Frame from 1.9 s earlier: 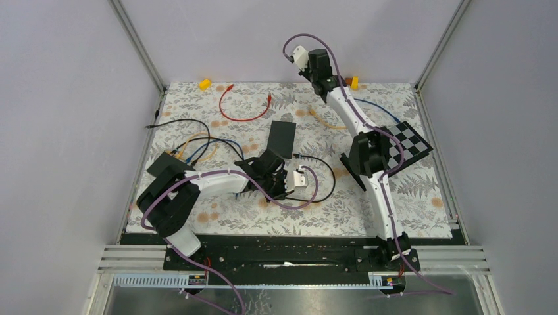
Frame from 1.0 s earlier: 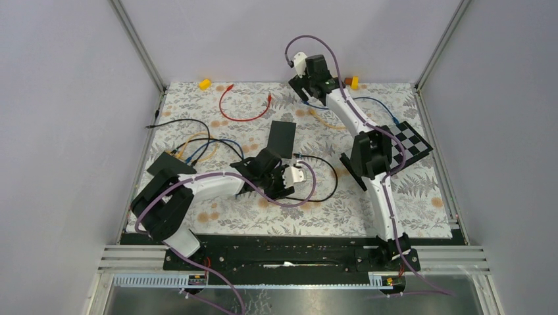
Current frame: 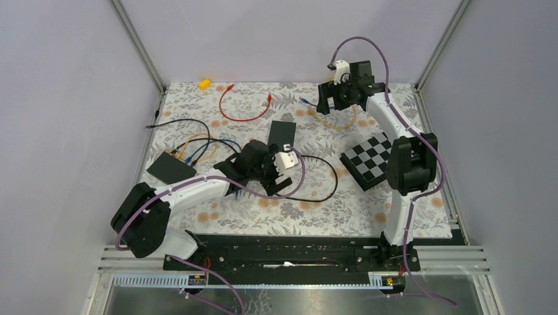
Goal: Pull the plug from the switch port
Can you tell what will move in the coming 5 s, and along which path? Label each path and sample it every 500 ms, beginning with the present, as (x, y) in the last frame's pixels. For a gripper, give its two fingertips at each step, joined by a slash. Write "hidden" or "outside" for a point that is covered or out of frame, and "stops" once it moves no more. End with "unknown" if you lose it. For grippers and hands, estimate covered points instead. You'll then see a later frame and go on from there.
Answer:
plain black switch box: (282, 139) (282, 139) (282, 139) (282, 139) (282, 139) (282, 139) (283, 140) (284, 140) (289, 145) (295, 149) (296, 150)
robot's left gripper: (276, 164)/(285, 186) (260, 145)/(276, 160) (255, 135)/(273, 142) (262, 140)/(278, 143) (269, 148)/(280, 150) (269, 147)/(281, 149) (270, 147)/(281, 148) (270, 147)/(282, 149) (274, 152)/(285, 156) (277, 157)/(289, 161) (269, 155)/(284, 159)
robot's right gripper: (317, 110)/(335, 103) (317, 125)/(332, 120) (308, 138)/(321, 134) (301, 152)/(309, 150) (296, 156)/(301, 158) (295, 156)/(298, 158) (294, 156)/(297, 158) (294, 156)/(297, 158) (297, 163)/(299, 164) (296, 169)/(301, 171) (296, 169)/(301, 170)

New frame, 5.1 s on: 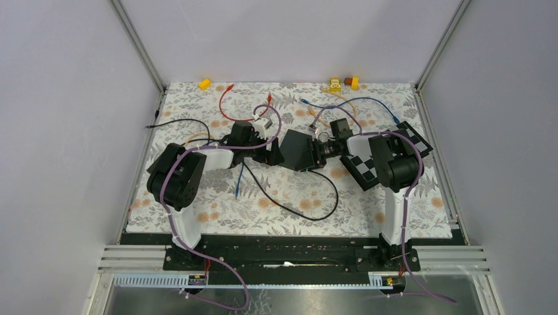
robot's left gripper: (269, 155)/(284, 159) (270, 153)/(285, 158) (271, 154)/(285, 159) (272, 154)/(286, 159) (268, 153)/(284, 160) (269, 152)/(284, 164) (275, 155)/(290, 169) (279, 152)/(294, 168) (284, 152)/(298, 170) (285, 151)/(299, 166) (286, 150)/(299, 164)

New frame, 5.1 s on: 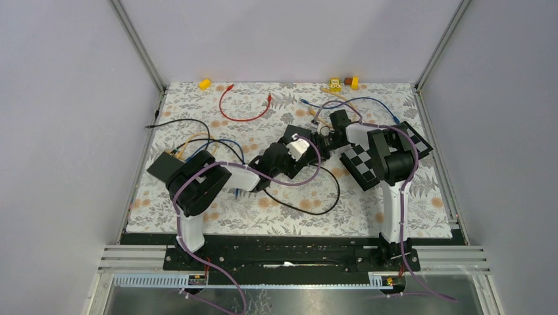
robot's left gripper: (286, 151)/(299, 164) (287, 152)/(299, 162) (287, 152)/(299, 162) (287, 152)/(299, 162) (287, 152)/(299, 162) (287, 152)/(299, 162) (287, 152)/(299, 162) (288, 151)/(303, 165) (279, 140)/(296, 155) (239, 126)/(260, 138) (221, 123)/(244, 134)
robot's right gripper: (302, 164)/(304, 165) (301, 164)/(303, 165) (302, 164)/(304, 164) (302, 164)/(303, 165) (302, 163)/(304, 164) (302, 164)/(304, 164) (304, 164)/(306, 165) (309, 166)/(311, 167) (315, 167)/(316, 167) (286, 179)/(287, 178) (260, 176)/(264, 173)

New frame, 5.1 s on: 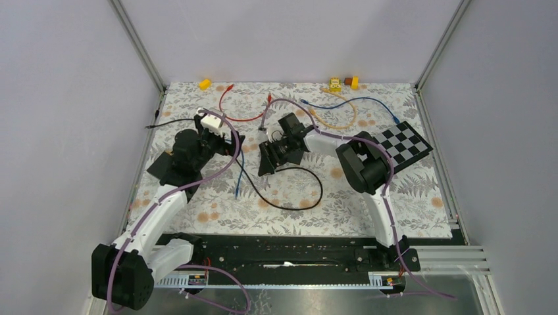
plain black switch box: (293, 144) (293, 144) (293, 144) (295, 146) (301, 153) (308, 162) (309, 163) (309, 160) (309, 154) stops
robot's left gripper: (221, 125)/(244, 135) (235, 122)/(256, 129) (272, 118)/(289, 122) (287, 128)/(300, 131) (319, 146)/(330, 156) (297, 144)/(308, 163) (290, 155)/(300, 174) (290, 156)/(300, 175) (288, 144)/(297, 163) (279, 143)/(290, 163) (213, 139)/(234, 148)
robot's right gripper: (259, 175)/(266, 171) (292, 150)/(303, 146) (329, 151)/(342, 148) (342, 158)/(356, 154) (345, 156)/(359, 153) stops

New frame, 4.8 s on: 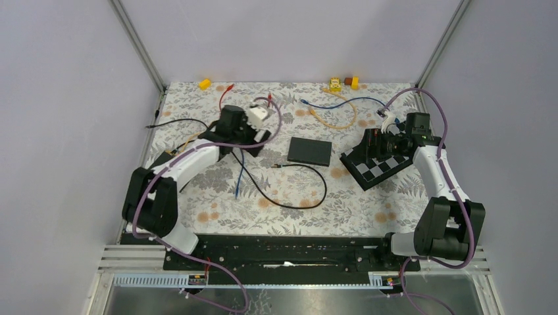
black network switch with cables: (172, 171) (172, 171) (172, 171) (178, 168) (185, 164) (193, 167) (197, 169) (199, 170) (199, 170) (206, 169) (218, 169)
long black cable: (268, 174) (268, 174) (268, 174) (274, 174) (283, 175) (293, 176) (297, 181) (300, 184) (300, 184) (307, 190) (321, 200)
blue network cable: (227, 159) (227, 159) (227, 159) (232, 161) (240, 163) (250, 169) (257, 177) (261, 188) (261, 189) (266, 192) (276, 197)
short black cable: (189, 133) (189, 133) (189, 133) (198, 132) (210, 132) (221, 136) (227, 140) (233, 145) (233, 145) (242, 148) (259, 154)
looped yellow cable: (199, 148) (199, 148) (199, 148) (206, 147) (216, 146) (226, 151) (230, 157) (234, 161) (234, 161) (241, 164) (254, 171)
robot's left gripper: (245, 132)/(263, 146) (175, 153)/(198, 155) (152, 166)/(176, 161) (149, 172)/(171, 165) (167, 150)/(189, 148) (195, 143)/(216, 147) (211, 146)/(229, 156) (212, 146)/(231, 158) (171, 168)/(193, 166) (185, 161)/(202, 159) (214, 155)/(229, 158)
robot's right gripper: (347, 157)/(360, 154) (347, 157)/(359, 153) (347, 157)/(358, 153) (346, 158)/(357, 155) (346, 158)/(357, 155) (346, 159)/(357, 155) (346, 159)/(357, 155) (346, 159)/(358, 156) (346, 159)/(357, 156) (346, 160)/(357, 157) (333, 163)/(344, 159)

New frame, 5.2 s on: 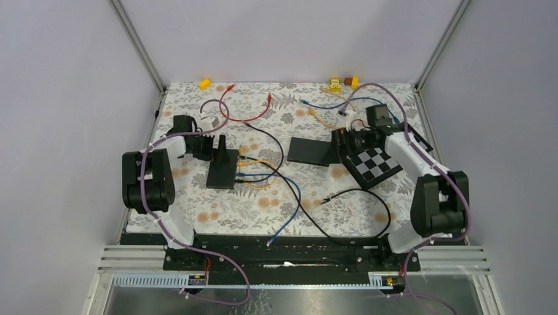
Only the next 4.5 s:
black network switch with cables: (222, 169) (222, 169) (227, 168) (234, 168) stops
looped yellow cable: (258, 173) (258, 173) (263, 173) (269, 173) stops
robot's left gripper: (213, 156)/(230, 160) (203, 163)/(220, 165) (214, 163)/(227, 164) (225, 163)/(237, 165) (224, 162)/(238, 163) stops
robot's right gripper: (321, 162)/(332, 156) (274, 156)/(283, 149) (254, 158)/(262, 153) (254, 160)/(259, 158) (256, 159)/(260, 158) (253, 157)/(258, 158) stops

